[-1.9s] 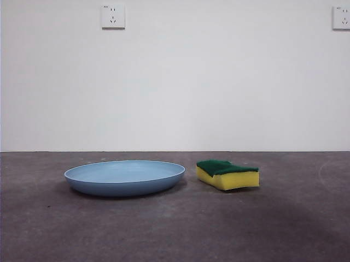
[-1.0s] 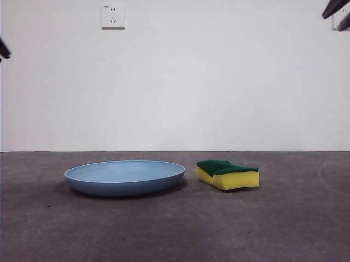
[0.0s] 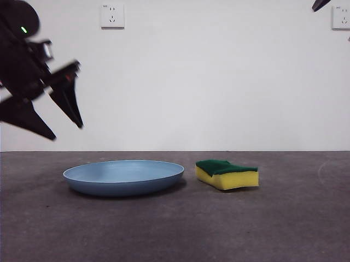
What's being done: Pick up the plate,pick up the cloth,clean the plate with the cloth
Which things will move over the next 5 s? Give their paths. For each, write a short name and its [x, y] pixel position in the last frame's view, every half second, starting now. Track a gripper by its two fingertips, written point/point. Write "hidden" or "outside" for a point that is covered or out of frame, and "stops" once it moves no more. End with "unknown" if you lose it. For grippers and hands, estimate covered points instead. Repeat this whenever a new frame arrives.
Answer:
blue plate: [125, 178] [125, 178] [124, 169] [118, 126] [104, 86] [86, 67] [84, 70] [90, 84] [157, 121] [164, 130] [176, 121]
yellow and green sponge: [227, 175] [227, 175] [227, 175] [227, 175] [227, 175] [227, 175] [226, 177] [221, 171] [176, 104] [202, 133] [183, 109]
left gripper: [55, 139]/[81, 127] [62, 177]/[89, 168] [66, 172]/[87, 166] [67, 120]/[79, 118] [55, 75]/[61, 74] [37, 55]/[42, 53] [36, 57]/[41, 55] [42, 70]/[47, 69] [106, 111]/[110, 110] [113, 118]/[118, 116] [122, 115]/[127, 113]
right gripper: [313, 10]/[348, 40] [313, 10]/[348, 40] [309, 13]/[343, 41] [287, 24]/[318, 48] [251, 58]/[280, 73] [217, 127]/[245, 129] [218, 172]/[232, 171] [220, 165]/[225, 164] [177, 98]/[182, 99] [201, 128]/[206, 128] [187, 104]/[192, 104]

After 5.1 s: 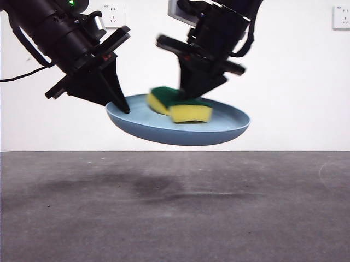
blue plate: [178, 120] [185, 119] [177, 121] [133, 144] [122, 169] [119, 178] stops
yellow and green sponge: [179, 105] [204, 127] [179, 98] [219, 70] [263, 6] [248, 33] [215, 167] [220, 176] stops
left gripper: [123, 114]/[128, 112] [130, 110]/[135, 108] [122, 115]/[127, 113] [88, 126]/[93, 125] [76, 152]/[87, 151] [71, 128]/[111, 122] [58, 23]/[99, 1] [49, 21]/[89, 0] [50, 10]/[67, 8] outside [28, 24]/[31, 21]
right gripper: [184, 100]/[189, 100] [204, 121]/[209, 120] [180, 94]/[185, 94] [205, 82]/[211, 82] outside [246, 26]/[252, 26] [214, 160]/[220, 160] [208, 163]/[245, 159] [234, 47]/[237, 47] outside [302, 13]/[305, 16]

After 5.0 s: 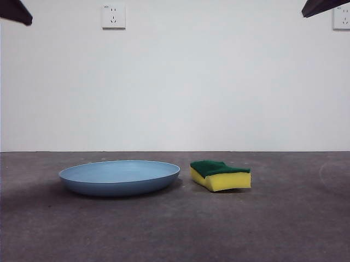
left gripper: [28, 24]/[31, 21] [28, 29]/[30, 25] [19, 32]/[22, 28] outside outside outside outside outside outside outside outside
right gripper: [302, 13]/[305, 16] [301, 12]/[304, 16] [301, 11]/[304, 15] [301, 12]/[304, 16] [301, 12]/[304, 16] [301, 12]/[304, 16] [302, 12]/[304, 16] [308, 8]/[311, 11] outside outside outside

